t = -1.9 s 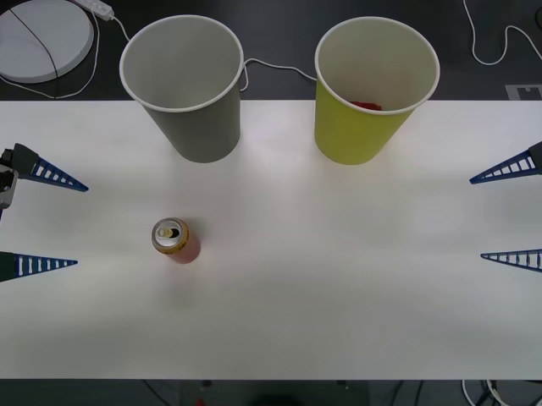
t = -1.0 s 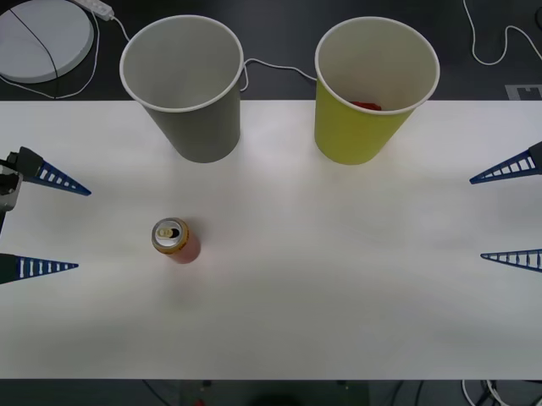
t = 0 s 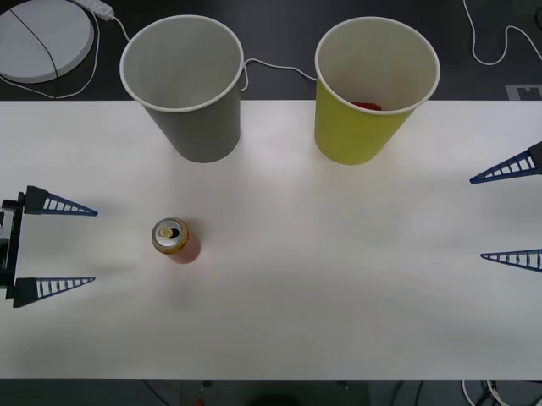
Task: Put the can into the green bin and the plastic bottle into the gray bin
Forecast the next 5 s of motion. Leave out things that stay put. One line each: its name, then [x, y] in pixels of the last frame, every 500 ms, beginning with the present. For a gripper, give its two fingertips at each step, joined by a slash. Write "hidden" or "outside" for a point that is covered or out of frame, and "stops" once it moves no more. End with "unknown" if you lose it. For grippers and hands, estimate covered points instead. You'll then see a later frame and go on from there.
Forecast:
red and gold soda can: [176, 240] [176, 240] [176, 240] [176, 240] [176, 240] [176, 240] [178, 239] [176, 237] [160, 231] [143, 225] [119, 204]
robot's left gripper: [93, 277]/[97, 217] [106, 285]/[107, 227] [130, 285]/[127, 230] [156, 281]/[150, 227] [179, 273]/[169, 221] [196, 266]/[185, 215] [202, 264]/[190, 215] [198, 247]/[195, 232] [194, 244]/[191, 232] [167, 235]/[166, 223] [131, 211]/[129, 200]

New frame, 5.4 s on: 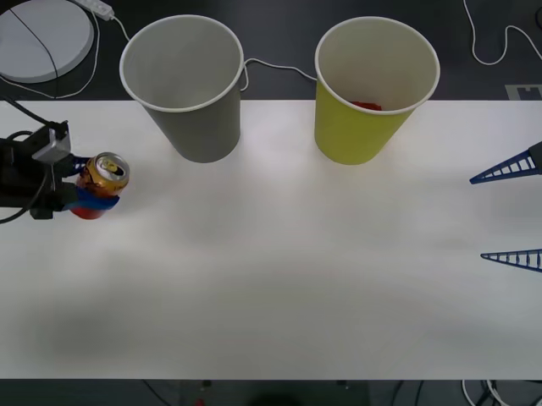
red and gold soda can: [99, 185] [101, 176] [123, 145] [183, 101] [274, 56] [343, 20] [373, 12] [390, 16] hidden hidden hidden
robot's left gripper: [121, 194]/[119, 182] [126, 192]/[126, 178] [141, 163]/[141, 148] [200, 119]/[198, 106] [292, 72]/[286, 60] [364, 26]/[354, 16] [406, 15]/[394, 6] [410, 20]/[399, 11] [429, 32]/[389, 1] [413, 28]/outside [335, 35]/outside

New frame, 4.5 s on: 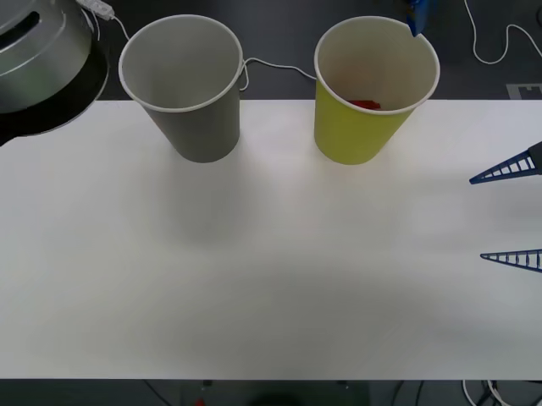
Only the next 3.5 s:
robot's left gripper: [415, 29]/outside [343, 34]/outside [234, 79]/[220, 28] [151, 138]/[150, 79] [101, 197]/[108, 131] [79, 229]/[89, 161] [76, 243]/[84, 176] [73, 243]/[81, 177]

